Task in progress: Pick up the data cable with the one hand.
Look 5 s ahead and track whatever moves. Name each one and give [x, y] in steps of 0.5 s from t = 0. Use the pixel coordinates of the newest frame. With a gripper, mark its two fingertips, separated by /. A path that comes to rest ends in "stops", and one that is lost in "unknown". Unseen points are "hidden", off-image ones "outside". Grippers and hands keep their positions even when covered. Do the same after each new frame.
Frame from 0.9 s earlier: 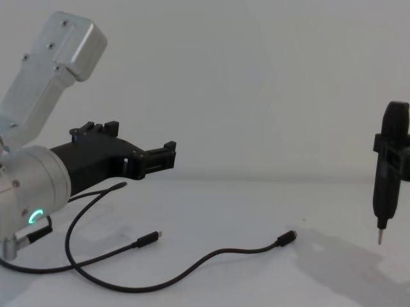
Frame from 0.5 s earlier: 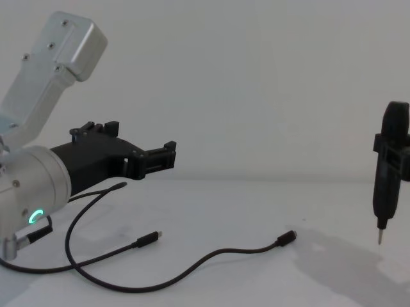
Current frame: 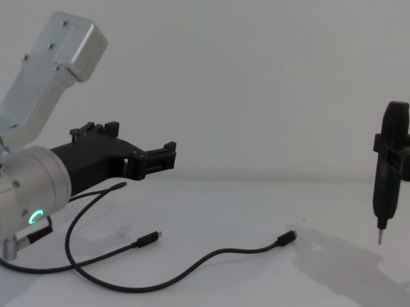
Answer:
black voltage tester pen: [389, 167] [389, 167] [381, 160] [365, 146] [350, 133] [340, 126] [339, 128] [341, 131] [341, 134] [332, 143] [315, 155]
left gripper: [172, 146]/[114, 126] [172, 147]/[114, 127] [182, 157]/[127, 135] [201, 185]/[151, 159] [219, 212]/[175, 183] [231, 234]/[192, 202] [237, 249]/[199, 215] [239, 263]/[201, 229] [234, 264]/[207, 239] [224, 258]/[213, 246] [220, 256]/[215, 248]
right gripper: [378, 143]/[392, 140] [378, 143]/[392, 140] [370, 136]/[384, 133] [355, 123]/[370, 121] [341, 111]/[356, 109] [332, 104]/[348, 102] [332, 105]/[347, 103] [334, 108]/[349, 106] [334, 110]/[350, 109] [325, 119]/[340, 118] [308, 132]/[322, 131]

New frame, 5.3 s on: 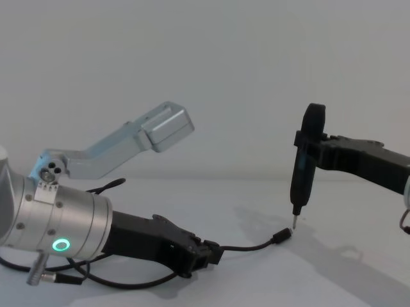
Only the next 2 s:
black voltage tester pen: [306, 162] [304, 165] [302, 166] [300, 167] [299, 168]
right gripper: [299, 139]/[313, 138] [297, 143]/[311, 141] [294, 145]/[308, 143] [292, 146]/[306, 144] [291, 146]/[305, 144]

